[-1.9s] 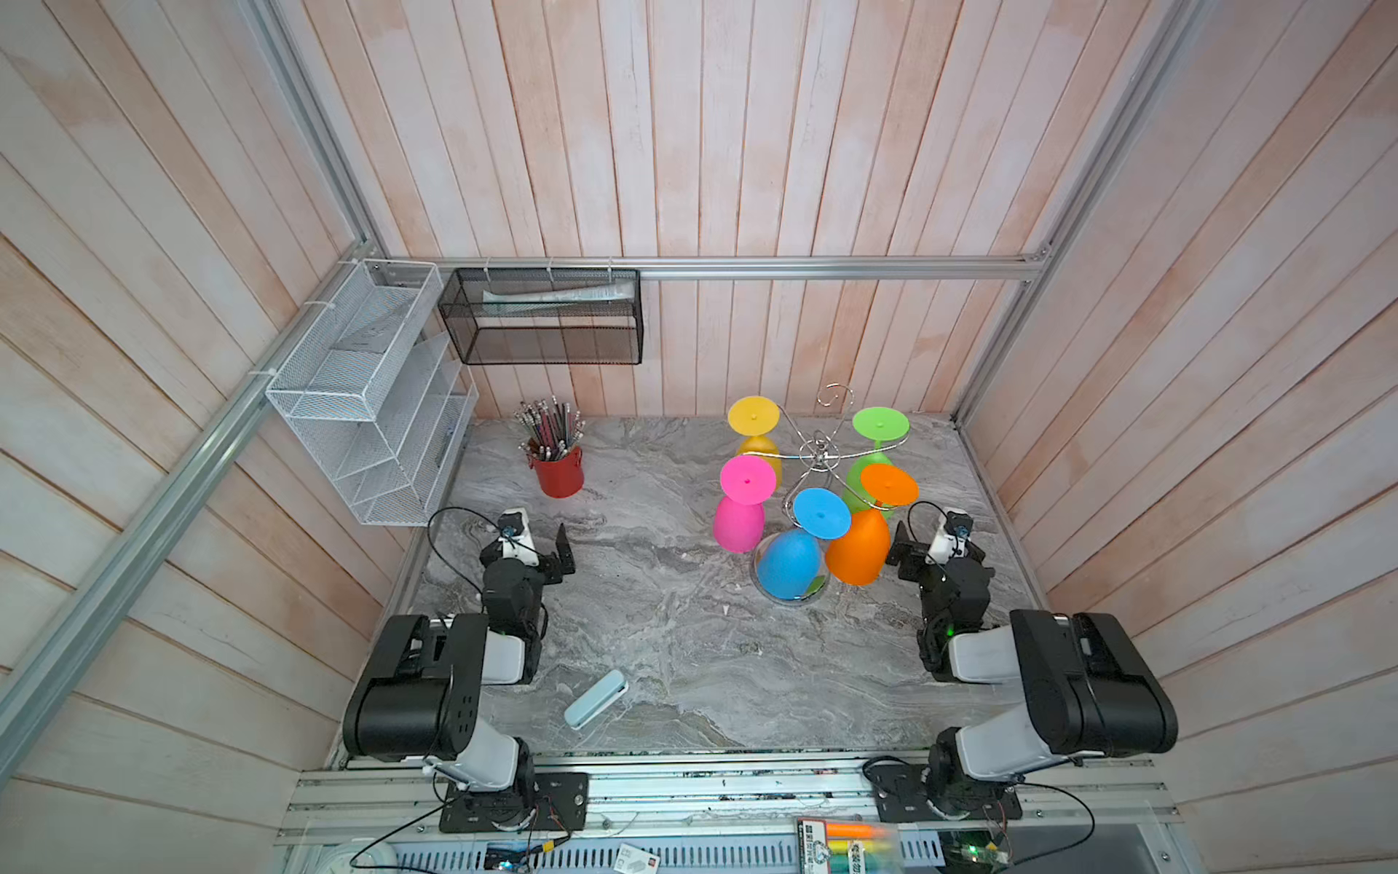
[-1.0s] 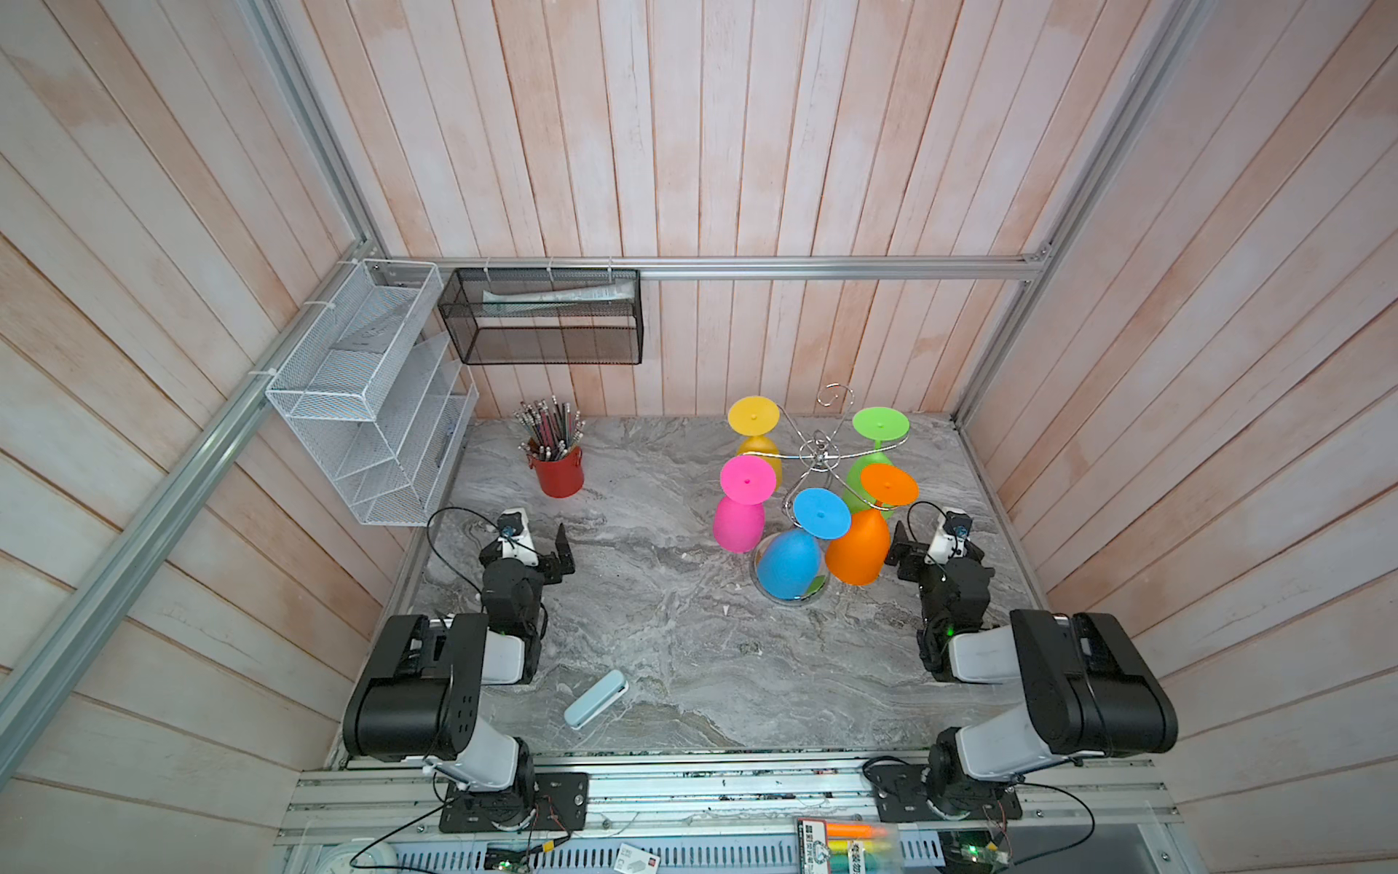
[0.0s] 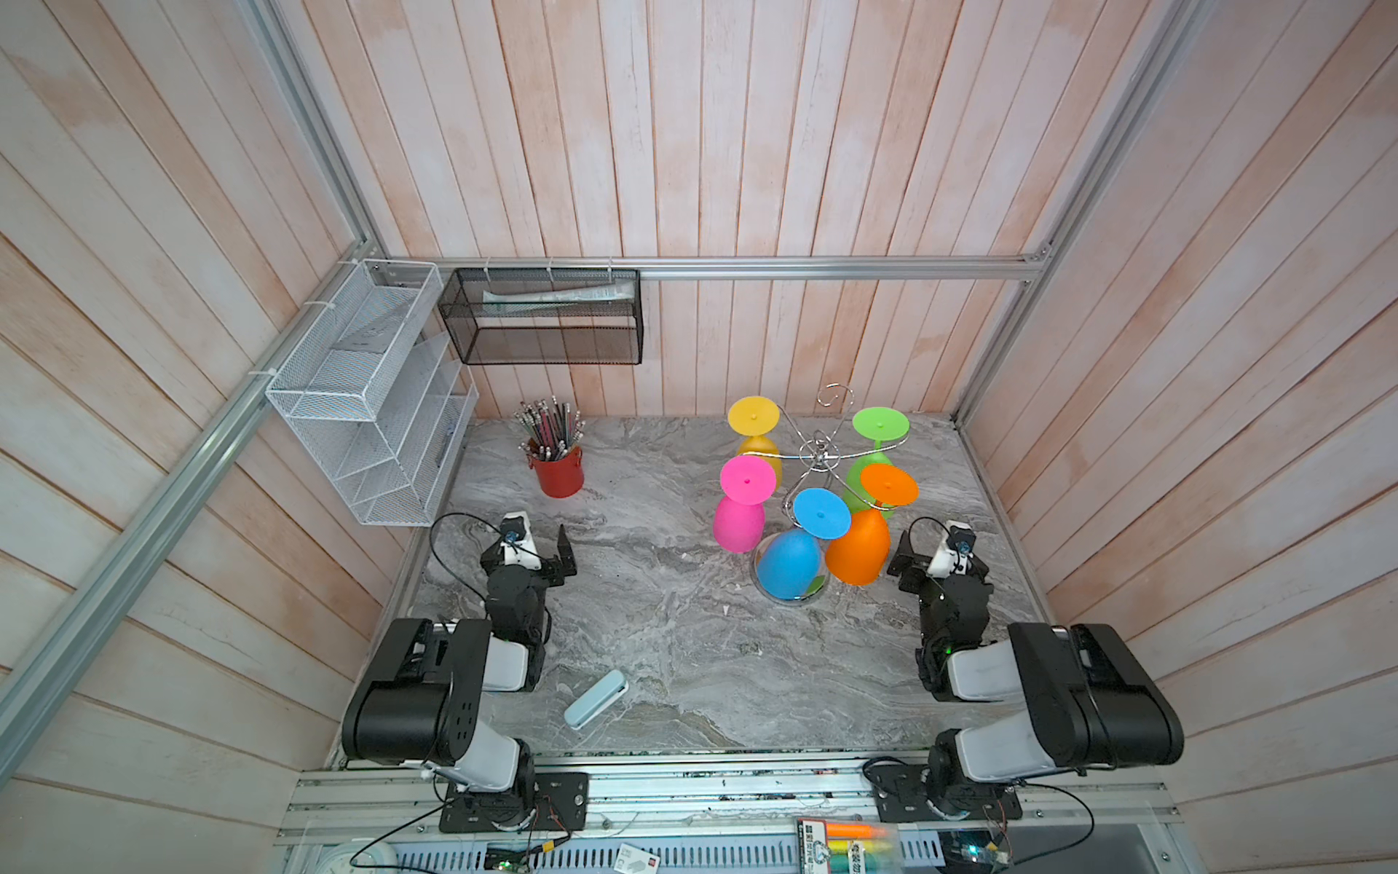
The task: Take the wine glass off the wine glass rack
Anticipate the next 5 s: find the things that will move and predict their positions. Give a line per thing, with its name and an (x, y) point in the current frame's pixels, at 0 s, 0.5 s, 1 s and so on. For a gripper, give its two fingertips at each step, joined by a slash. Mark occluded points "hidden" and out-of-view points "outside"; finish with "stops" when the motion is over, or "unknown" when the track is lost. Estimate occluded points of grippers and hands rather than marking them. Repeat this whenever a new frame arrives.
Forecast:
orange wine glass: (865, 529) (865, 529) (865, 529) (865, 529) (865, 529) (865, 529) (859, 524) (853, 517) (837, 503) (807, 479) (779, 456)
blue wine glass: (800, 548) (800, 548) (800, 548) (800, 548) (800, 548) (800, 548) (800, 548) (798, 548) (780, 524) (749, 492) (723, 463)
pink wine glass: (743, 507) (743, 507) (743, 507) (743, 507) (743, 507) (743, 507) (743, 507) (741, 505) (728, 484) (705, 455) (684, 429)
yellow wine glass: (756, 446) (756, 446) (756, 446) (756, 446) (756, 446) (756, 446) (756, 446) (756, 446) (751, 430) (732, 404) (712, 382)
green wine glass: (872, 463) (872, 463) (872, 463) (872, 463) (872, 463) (872, 463) (872, 463) (870, 460) (863, 448) (837, 429) (809, 411)
chrome wine glass rack: (806, 500) (806, 500) (806, 500) (806, 500) (806, 500) (806, 500) (806, 500) (804, 499) (793, 485) (770, 462) (749, 441)
robot's left gripper: (506, 535)/(561, 528) (510, 506)/(567, 498) (532, 460)/(589, 445) (598, 543)/(640, 527) (657, 592)/(679, 582) (696, 602)/(705, 598) (706, 587)/(715, 582) (693, 573)/(703, 569) (679, 578)/(689, 574) (669, 576)/(679, 573) (646, 583)/(657, 579)
robot's right gripper: (906, 534)/(961, 546) (927, 529)/(985, 548) (963, 518)/(1011, 552) (919, 550)/(941, 580) (858, 568)/(870, 591) (820, 585)/(826, 598) (798, 585)/(803, 597) (790, 567)/(794, 579) (781, 546)/(785, 558) (766, 517)/(770, 527) (738, 492)/(739, 499)

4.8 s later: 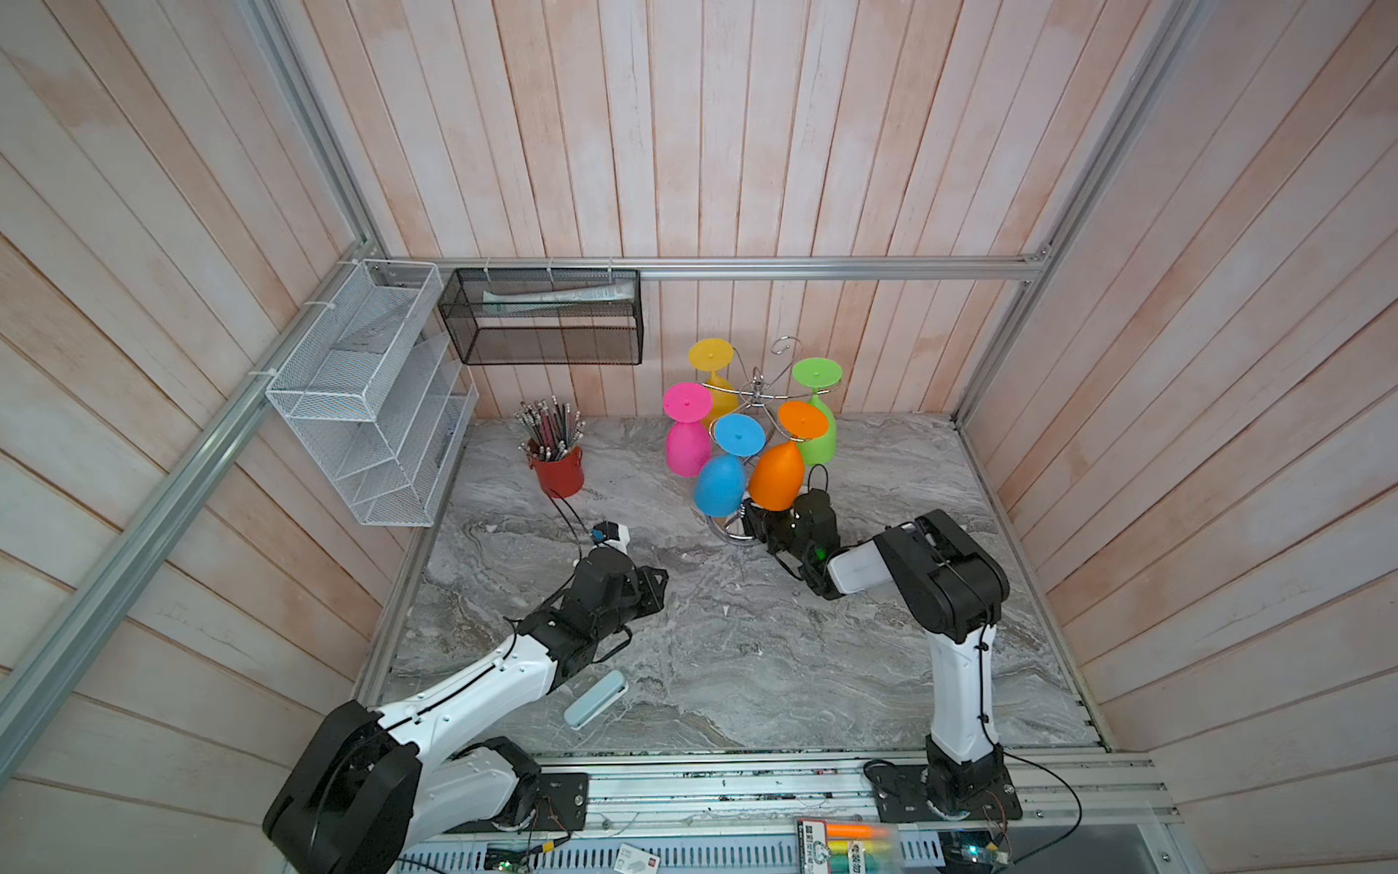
orange wine glass: (784, 461) (769, 445) (764, 440) (766, 441) (767, 441) (767, 441) (765, 440) (759, 435) (766, 430) (777, 419) (780, 421)
blue wine glass: (727, 470) (713, 449) stops
pink wine glass: (688, 435) (676, 418) stops
green wine glass: (815, 415) (798, 403) stops
chrome wine glass rack: (754, 446) (740, 430) stops
robot's left gripper: (654, 578)/(665, 575) (639, 582)/(650, 577) (631, 584)/(651, 577) (627, 571)/(648, 564) (629, 504)/(664, 502) (652, 483)/(688, 500) stops
robot's right gripper: (745, 500)/(746, 507) (729, 477)/(730, 485) (751, 489)/(753, 501) (778, 521)/(781, 534) (858, 506)/(861, 520) (832, 415)/(839, 427) (802, 387)/(809, 398) (797, 388)/(801, 398) (792, 389)/(793, 390) (800, 384)/(800, 384) (804, 388)/(804, 389)

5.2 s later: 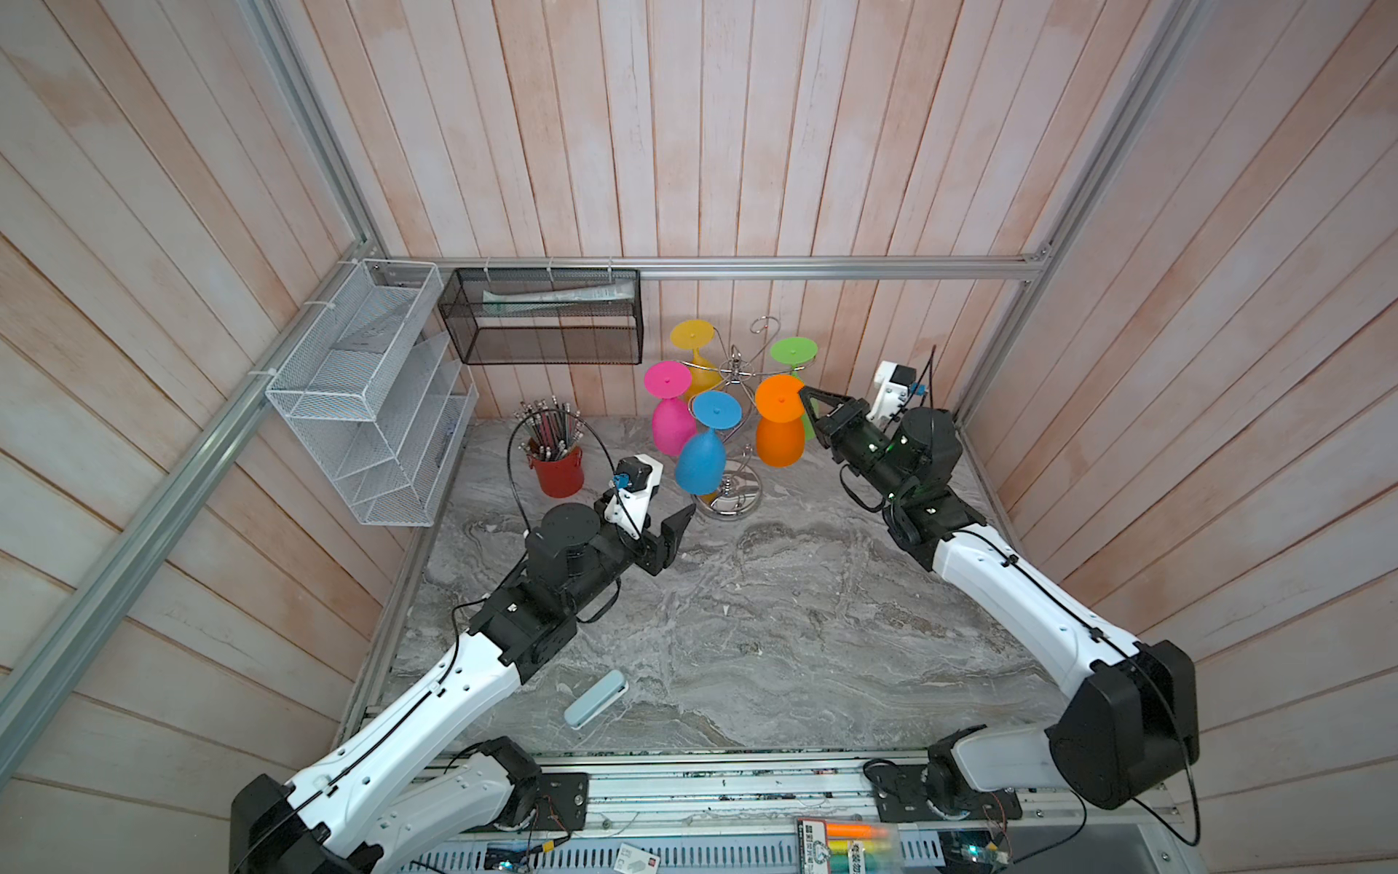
orange wine glass: (780, 424) (765, 428) (769, 416) (784, 414) (806, 424) (820, 466) (814, 526) (820, 538) (830, 539) (821, 539) (819, 537)
robot's left gripper: (659, 486)/(693, 508) (659, 487)/(693, 508) (658, 487)/(693, 508) (658, 486)/(693, 507) (659, 487)/(694, 508) (663, 490)/(698, 511) (679, 508)/(713, 533) (683, 513)/(718, 542) (683, 507)/(722, 534) (672, 546)/(710, 556) (674, 578)/(708, 573)
robot's right gripper: (802, 391)/(802, 391) (783, 393)/(783, 394) (779, 378)/(779, 378) (805, 369)/(806, 369) (827, 388)/(827, 389) (850, 438)/(850, 439) (831, 501)/(831, 501) (823, 513)/(824, 513) (824, 528)/(826, 528) (803, 549)/(804, 548) (786, 558)/(787, 557)

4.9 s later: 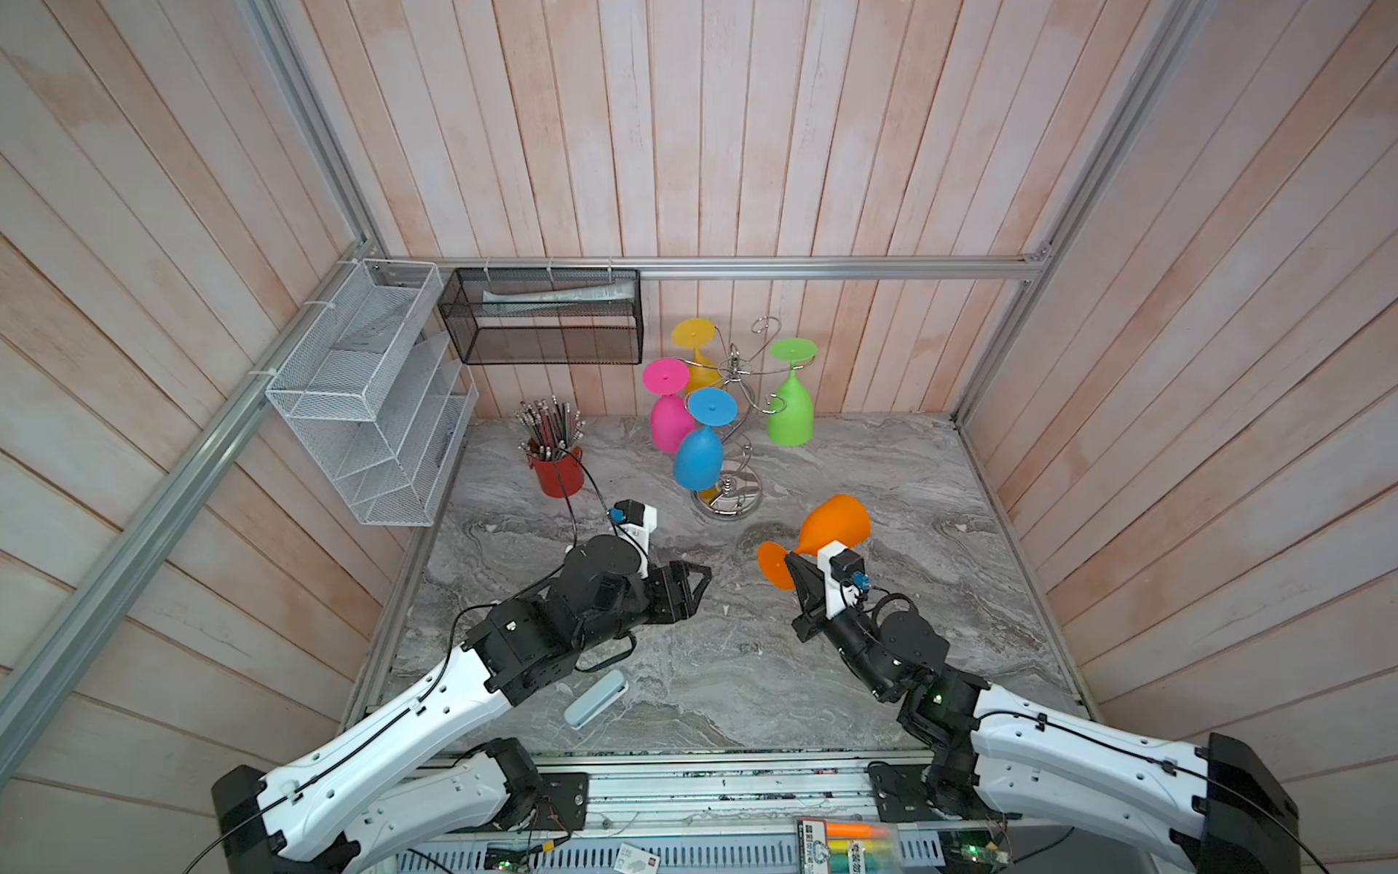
orange wine glass: (819, 538) (816, 535) (805, 532) (788, 532) (779, 529) (783, 530) (773, 533) (746, 543) (728, 554) (720, 564) (722, 568)
robot's left gripper: (674, 577)/(709, 574) (690, 574)/(718, 559) (704, 573)/(730, 552) (710, 579)/(733, 554) (723, 583)/(738, 564) (730, 579)/(733, 574) (723, 576)/(724, 575) (694, 582)/(695, 580) (675, 586)/(676, 585) stops
robot's right gripper: (787, 556)/(789, 555) (778, 573)/(780, 572) (766, 582)/(767, 581) (746, 591)/(747, 590) (738, 591)/(739, 590) (734, 589)/(735, 588) (727, 598)/(738, 583) (742, 596)/(768, 566) (751, 602)/(777, 572) (756, 597)/(782, 567) (747, 582)/(772, 554)

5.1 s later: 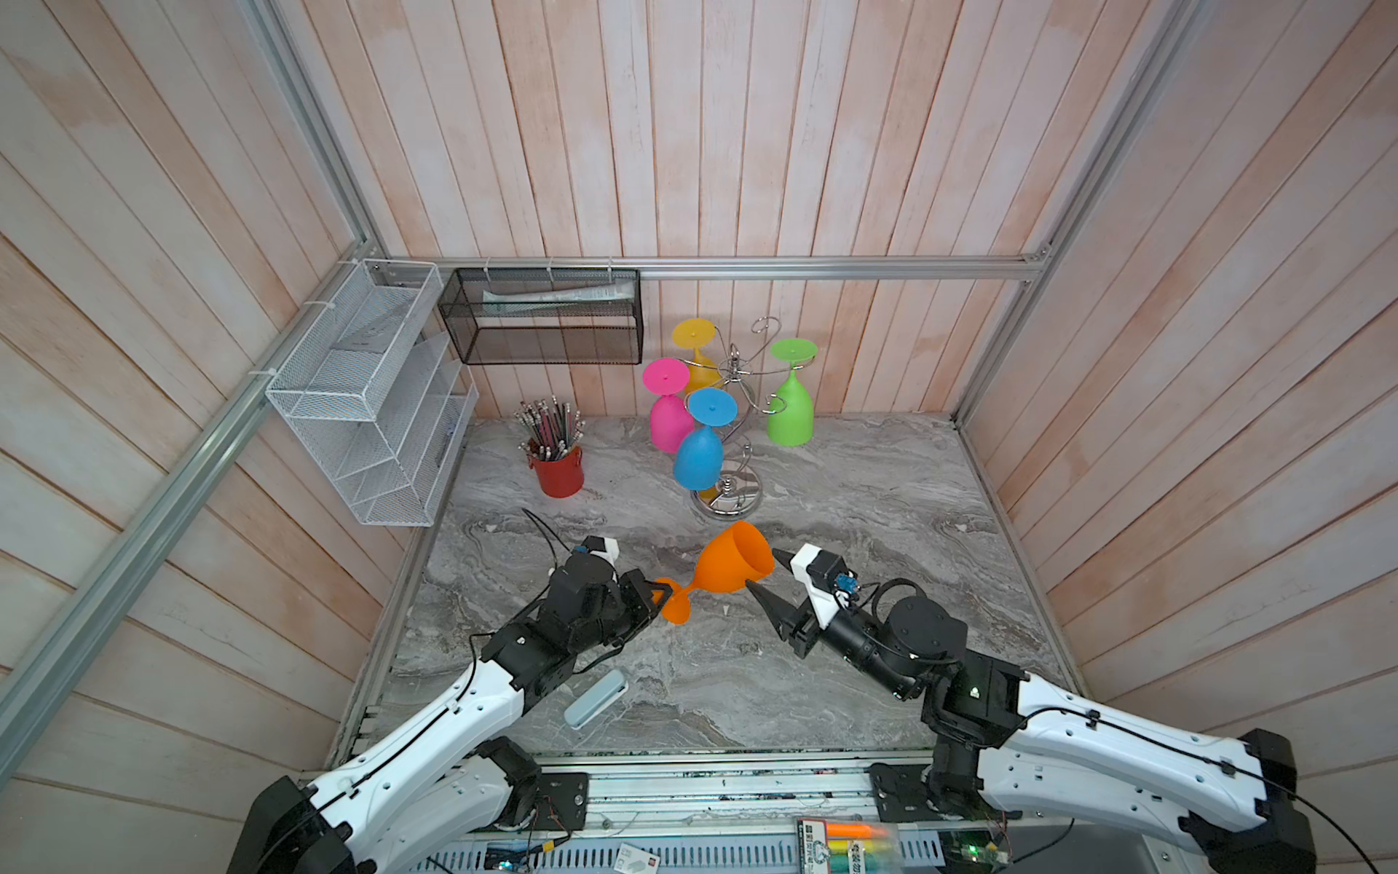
orange wine glass: (723, 568) (723, 568) (728, 570) (730, 571) (733, 570) (748, 556) (797, 523) (896, 465) (957, 441) (951, 437) (946, 432)
robot's left gripper: (669, 591)/(670, 590) (671, 590)/(672, 589) (675, 588)/(676, 587) (677, 586)/(678, 585) (678, 587)/(679, 586) (667, 589)/(686, 578) (651, 592)/(685, 579) (640, 601)/(680, 594) (652, 601)/(692, 597) (668, 595)/(709, 591) (673, 594)/(713, 590)
robot's right gripper: (748, 580)/(772, 552) (772, 568)/(794, 542) (765, 576)/(784, 548) (739, 589)/(754, 563) (732, 580)/(736, 572) (736, 568)/(736, 567) (787, 517)/(788, 516) (882, 452)/(883, 452) (943, 432)/(944, 432) (945, 415)/(946, 415) (940, 405)/(940, 406)

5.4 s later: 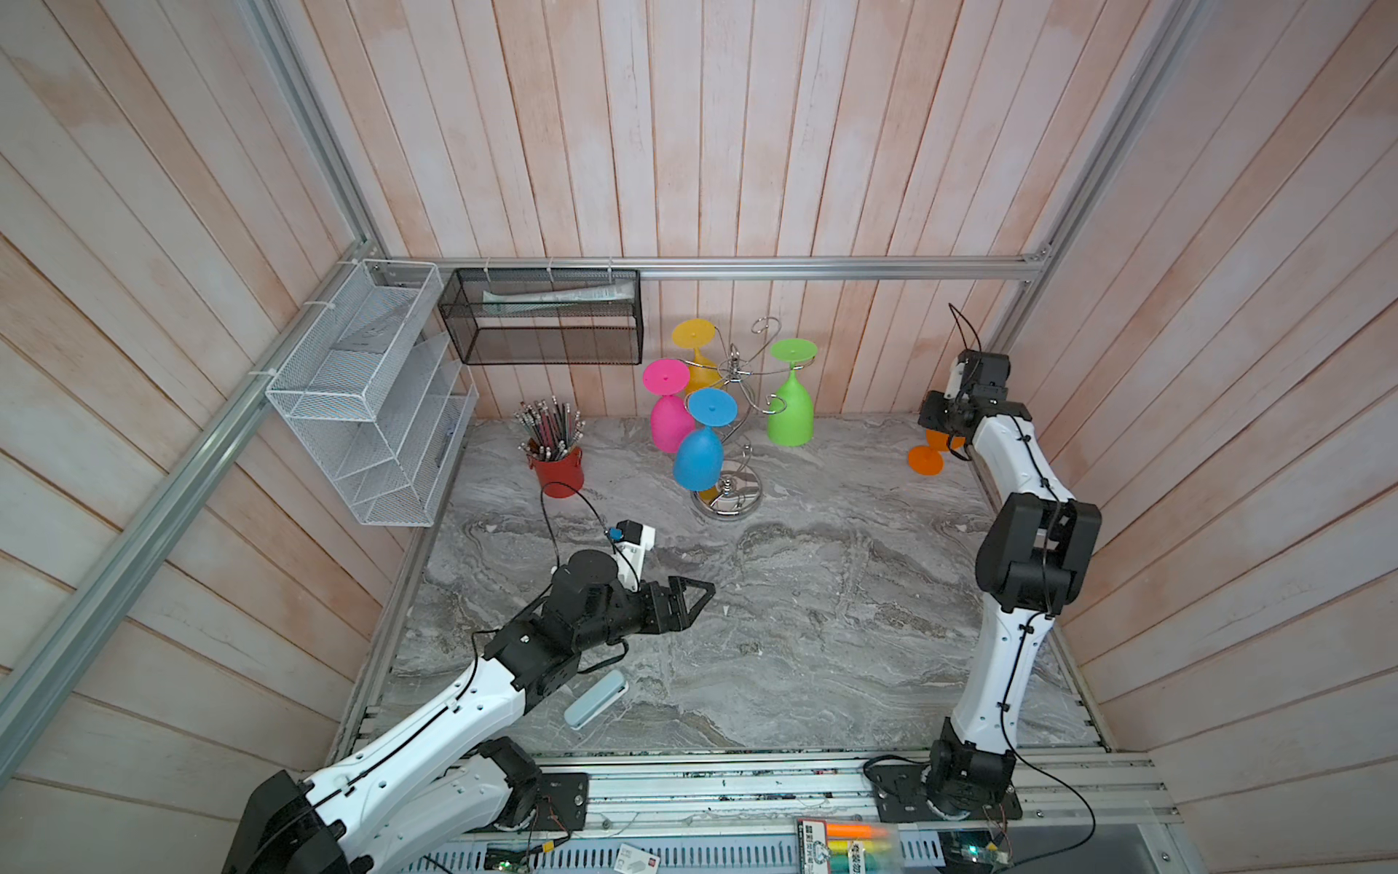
robot's left gripper: (673, 592)/(713, 590) (668, 593)/(710, 592) (654, 593)/(699, 592) (630, 571)/(678, 563) (620, 520)/(667, 504) (637, 480)/(687, 469) (657, 463)/(699, 456) (656, 459)/(706, 470) (654, 494)/(701, 524) stops
robot's right gripper: (925, 410)/(935, 413) (911, 376)/(948, 381) (894, 376)/(934, 382) (856, 393)/(892, 398) (806, 402)/(833, 401) (840, 396)/(859, 402) (843, 406)/(850, 414) (786, 422)/(787, 431) (756, 422)/(757, 430) (749, 419)/(750, 426) (748, 408)/(748, 416)

